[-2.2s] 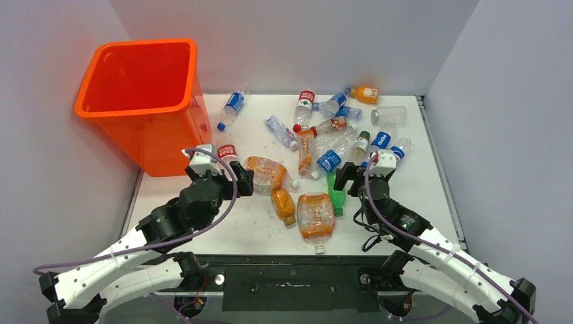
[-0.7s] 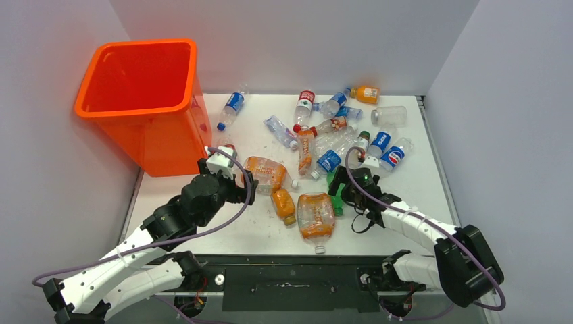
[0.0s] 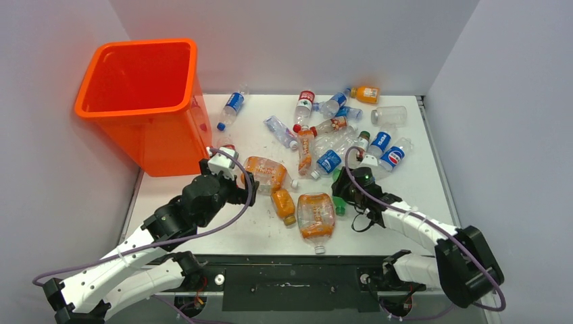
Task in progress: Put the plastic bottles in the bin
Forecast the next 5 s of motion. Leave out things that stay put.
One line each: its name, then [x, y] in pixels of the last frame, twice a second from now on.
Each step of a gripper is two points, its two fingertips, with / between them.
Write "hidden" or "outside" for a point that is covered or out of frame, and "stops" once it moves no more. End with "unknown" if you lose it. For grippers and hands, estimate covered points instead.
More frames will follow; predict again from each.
green plastic bottle: [339, 191] [322, 177] [304, 163] [309, 158] [311, 158] [295, 164] [289, 196] [293, 212] [292, 209] [292, 213] [298, 214]
robot's left gripper: [230, 173]/[258, 182] [246, 172]/[267, 183] [283, 173]/[294, 189] [294, 175]/[304, 194] [306, 184]/[308, 192] [289, 172]/[293, 181] [265, 201]/[266, 211] [271, 193]/[268, 200] [270, 192]/[266, 197] [270, 196]/[267, 200] [276, 196]/[273, 201]
robot's right gripper: [335, 186]/[347, 188] [327, 160]/[336, 158] [303, 166]/[305, 159] [309, 160]/[309, 153] [309, 161]/[309, 153] [313, 164]/[321, 148] [323, 174]/[342, 152] [298, 208]/[313, 186] [298, 223]/[310, 203] [294, 226]/[305, 206] [297, 223]/[310, 201]

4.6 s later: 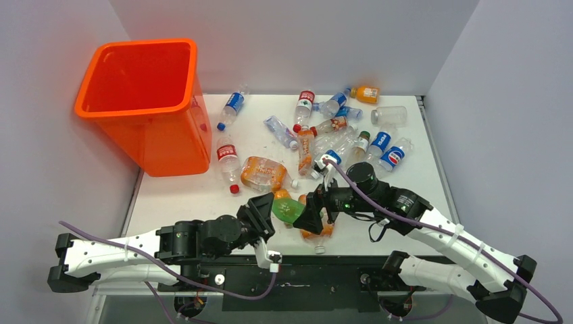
green plastic bottle: [294, 213] [300, 214] [315, 191] [323, 182] [325, 182] [326, 181] [248, 128] hidden hidden hidden hidden
robot's left gripper: [273, 196]/[269, 201] [277, 197]/[274, 202] [275, 181]/[278, 207] [282, 170]/[301, 198] [306, 155]/[316, 168] [320, 158]/[323, 163] [263, 113]/[271, 118] [126, 48]/[139, 42] [132, 53]/[168, 38] [224, 96]/[260, 107] [248, 177]/[272, 191]
robot's right gripper: [294, 224]/[307, 205] [296, 228]/[308, 206] [305, 213]/[313, 198] [311, 202]/[320, 187] [312, 199]/[320, 184] [312, 199]/[320, 184] [318, 203]/[331, 180] [326, 193]/[343, 178] [321, 192]/[339, 178] [329, 189]/[354, 188] [323, 215]/[345, 215]

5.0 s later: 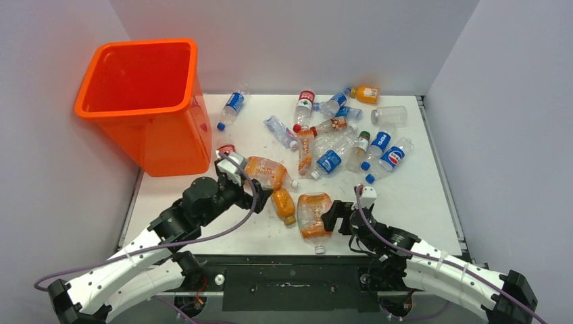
large clear bottle with orange label: [316, 220] [316, 220] [316, 220] [316, 220] [316, 220] [306, 208] [296, 196] [292, 191] [288, 194] stops
robot's left gripper: [248, 175]/[272, 189] [263, 178]/[284, 195] [268, 187]/[286, 206] [265, 185]/[284, 204] [262, 183]/[282, 202] [260, 184]/[281, 202] [258, 179]/[278, 200] [259, 176]/[269, 208] [275, 185]/[272, 210] [279, 192]/[277, 202] [275, 192]/[280, 205]
robot's right gripper: [323, 216]/[345, 216] [323, 215]/[343, 218] [314, 228]/[335, 227] [306, 251]/[331, 244] [309, 244]/[326, 240] [311, 245]/[322, 242] [306, 238]/[314, 234] [308, 221]/[316, 216] [303, 226]/[311, 221] [301, 226]/[308, 220] [298, 207]/[315, 185]

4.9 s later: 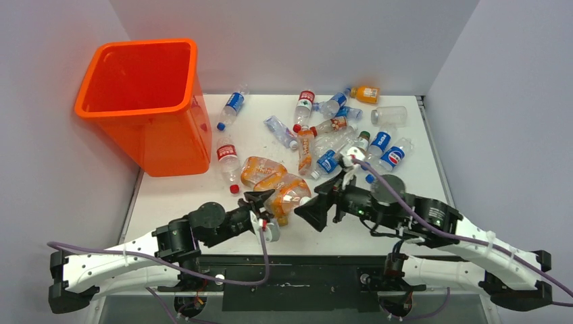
large clear bottle with orange label: [286, 196] [277, 198] [280, 205] [282, 208] [283, 207] [284, 207] [283, 207] [254, 164] [200, 97] [157, 74] hidden
robot's left gripper: [275, 192]/[279, 204] [273, 201]/[278, 213] [280, 211]/[281, 223] [264, 188]/[268, 220] [266, 157]/[280, 177] [268, 162]/[278, 174] [280, 172]/[284, 178] [247, 138]/[255, 143] [161, 48]/[176, 48] [132, 35]/[145, 31] [139, 44]/[180, 35]
robot's right gripper: [295, 210]/[313, 189] [296, 208]/[310, 182] [281, 218]/[285, 196] [284, 220]/[286, 208] [284, 217]/[287, 206] [284, 215]/[288, 204] [283, 217]/[289, 202] [284, 222]/[297, 197] [304, 202]/[325, 188] [310, 198]/[333, 188] [323, 195]/[347, 190]

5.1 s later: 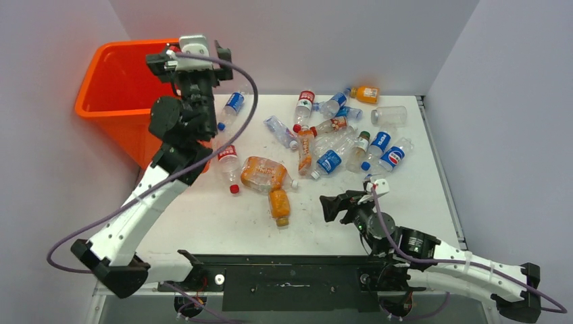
small orange juice bottle: [280, 207] [280, 207] [278, 206] [276, 205] [279, 207] [285, 211] [286, 218] [280, 222] [278, 224] [278, 217] [280, 206]
robot's left gripper: [168, 43]/[213, 40] [238, 140]/[267, 155] [234, 175]/[258, 186] [229, 163]/[257, 171] [238, 168]/[263, 185] [262, 182]/[277, 209] [276, 200]/[281, 232] [277, 204]/[282, 235] [276, 210]/[280, 234] [278, 208]/[283, 228] [281, 199]/[288, 219]
robot's right gripper: [320, 197]/[346, 191] [292, 215]/[315, 205] [274, 219]/[295, 209] [273, 218]/[289, 210] [284, 219]/[294, 214] [293, 225]/[301, 217] [299, 233]/[305, 223] [291, 236]/[297, 225] [288, 233]/[293, 222] [277, 232]/[291, 207] [301, 207]/[316, 185]

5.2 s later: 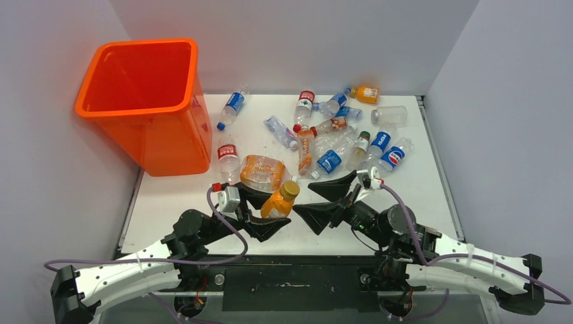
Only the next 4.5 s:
small orange juice bottle: [280, 201] [282, 201] [293, 204] [302, 209] [299, 218] [299, 217] [293, 211] [261, 175] [163, 91] hidden
robot's left gripper: [284, 198]/[290, 217] [287, 200]/[293, 219] [288, 200]/[294, 219] [255, 180]/[265, 212] [296, 181]/[312, 203] [298, 189]/[312, 212] [305, 201]/[309, 209] [279, 178]/[288, 188] [139, 72]/[160, 71] [137, 40]/[153, 34]
robot's right gripper: [292, 205]/[307, 185] [273, 205]/[287, 186] [272, 204]/[281, 191] [289, 214]/[300, 196] [286, 223]/[296, 204] [287, 223]/[296, 204] [286, 222]/[296, 204] [285, 223]/[300, 197] [299, 209]/[318, 191] [302, 206]/[323, 192]

